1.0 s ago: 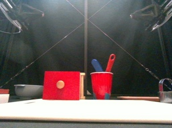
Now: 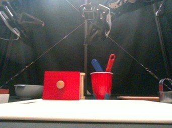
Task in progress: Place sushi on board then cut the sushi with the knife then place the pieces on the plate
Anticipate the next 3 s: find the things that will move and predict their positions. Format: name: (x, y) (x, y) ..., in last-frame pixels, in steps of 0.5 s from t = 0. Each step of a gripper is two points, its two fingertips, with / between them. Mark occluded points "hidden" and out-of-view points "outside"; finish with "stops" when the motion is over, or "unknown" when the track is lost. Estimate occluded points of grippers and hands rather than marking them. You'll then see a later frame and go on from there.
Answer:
green toy sushi roll: hidden hidden hidden hidden hidden (70, 52) (101, 60)
left gripper: (44, 24)/(43, 25) (43, 31)/(43, 32) (43, 38)/(42, 39) (43, 40)/(42, 41) (43, 41)/(42, 42) (42, 43)/(42, 43) (44, 41)/(44, 42)
right gripper: (85, 44)/(86, 45) (76, 56)/(80, 57) (67, 67)/(73, 68) (63, 73)/(71, 74) (62, 76)/(69, 76) (69, 50)/(73, 51) (103, 50)/(102, 49)

